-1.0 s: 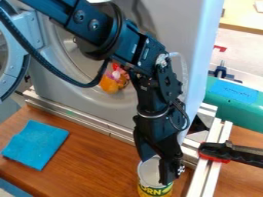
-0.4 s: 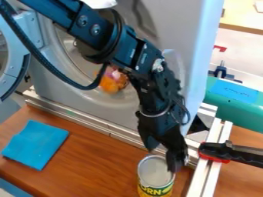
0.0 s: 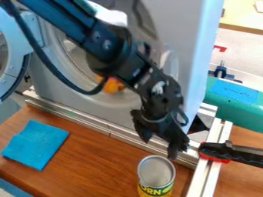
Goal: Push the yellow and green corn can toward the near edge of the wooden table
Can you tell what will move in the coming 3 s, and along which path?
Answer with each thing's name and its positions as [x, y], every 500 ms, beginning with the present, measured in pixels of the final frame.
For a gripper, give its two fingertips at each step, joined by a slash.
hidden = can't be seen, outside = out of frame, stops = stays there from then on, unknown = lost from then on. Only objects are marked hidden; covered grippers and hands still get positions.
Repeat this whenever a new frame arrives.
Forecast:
yellow and green corn can: [156, 179] [156, 179] [156, 179] [149, 186] [140, 194] [136, 195] [135, 195]
black robot gripper: [146, 142]/[172, 160] [149, 150]/[176, 163] [150, 152]/[177, 165] [141, 164]/[170, 177] [133, 180]/[162, 195] [129, 177]/[158, 190] [118, 147]/[146, 155]

